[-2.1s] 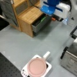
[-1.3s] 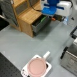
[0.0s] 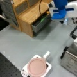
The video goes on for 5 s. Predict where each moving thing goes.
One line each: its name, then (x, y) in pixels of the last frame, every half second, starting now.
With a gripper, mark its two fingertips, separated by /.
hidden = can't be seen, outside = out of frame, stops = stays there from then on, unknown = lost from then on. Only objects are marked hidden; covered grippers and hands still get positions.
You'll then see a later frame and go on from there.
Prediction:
glass oven door with black frame: (75, 38) (75, 38) (75, 38) (75, 38) (75, 38) (75, 38) (74, 38) (72, 37) (70, 37) (68, 37) (67, 37)
gripper: (63, 23)/(74, 23) (71, 25)/outside outside outside outside outside outside (74, 30)/outside (69, 30)/outside (67, 30)/(76, 28) (63, 30)/(72, 28)

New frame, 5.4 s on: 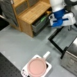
glass oven door with black frame: (66, 37) (65, 37) (64, 38) stops
gripper: (61, 31)/(69, 30) (59, 31)/(67, 30) (56, 29)/(65, 29) (56, 27)/(65, 27) (58, 28)/(67, 27) (59, 29)/(69, 28) (60, 30)/(70, 27) (60, 32)/(70, 27) (61, 33)/(72, 28) (65, 36)/(74, 29) (67, 38)/(76, 30)

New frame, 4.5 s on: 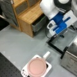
gripper: (65, 36)/(74, 29) (67, 38)/(76, 30) (70, 39)/outside (73, 41)/outside (76, 42)/outside outside outside outside outside outside (74, 40)/(76, 38)

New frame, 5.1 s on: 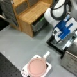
silver oven tray: (76, 44) (74, 41) (71, 40) (71, 40) stops
teal bowl: hidden (76, 37) (76, 36) (75, 36) stops
gripper: (73, 39)/(75, 37) (69, 37)/(71, 35) (66, 35)/(68, 34) (65, 36)/(69, 32) (62, 37)/(70, 31) (58, 35)/(66, 29) (58, 33)/(68, 28) (60, 33)/(70, 28) (62, 33)/(73, 30) (63, 32)/(74, 31) (64, 32)/(75, 31)

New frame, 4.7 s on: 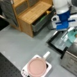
teal bowl: (76, 36) (76, 36) (76, 36) (76, 36) (76, 36) (76, 36) (76, 36) (74, 35) (72, 35) (69, 34) (63, 34)
orange toy carrot: (76, 36) (76, 36) (76, 36) (76, 36) (76, 36) (76, 36) (76, 36) (76, 35) (74, 35) (72, 34) (66, 34)
gripper: (64, 32)/(74, 31) (64, 32)/(75, 31) (65, 33)/(76, 33) (64, 34)/(75, 34) (64, 34)/(74, 34) (66, 35)/(72, 35) (69, 35)/(69, 35) (68, 35)/(69, 35) (66, 33)/(66, 33) (61, 32)/(62, 32) (55, 32)/(56, 32)

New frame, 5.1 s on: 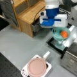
teal bowl: (61, 34) (54, 33) (48, 31) (41, 30) (32, 32) (23, 36) (17, 42) (17, 48) (18, 51) (18, 53) (18, 54)
orange toy carrot: (64, 34) (58, 33) (52, 31) (46, 30) (37, 32) (28, 37) (23, 42) (22, 48) (23, 51) (23, 53) (23, 54)
gripper: (54, 32)/(54, 32) (46, 31)/(47, 31) (41, 29)/(41, 29) (35, 27)/(35, 27) (25, 29)/(25, 29) (17, 33)/(17, 33) (12, 39)/(12, 39) (12, 44)/(13, 44) (13, 47)/(14, 48) (13, 49)/(14, 49) (14, 50)/(14, 51)

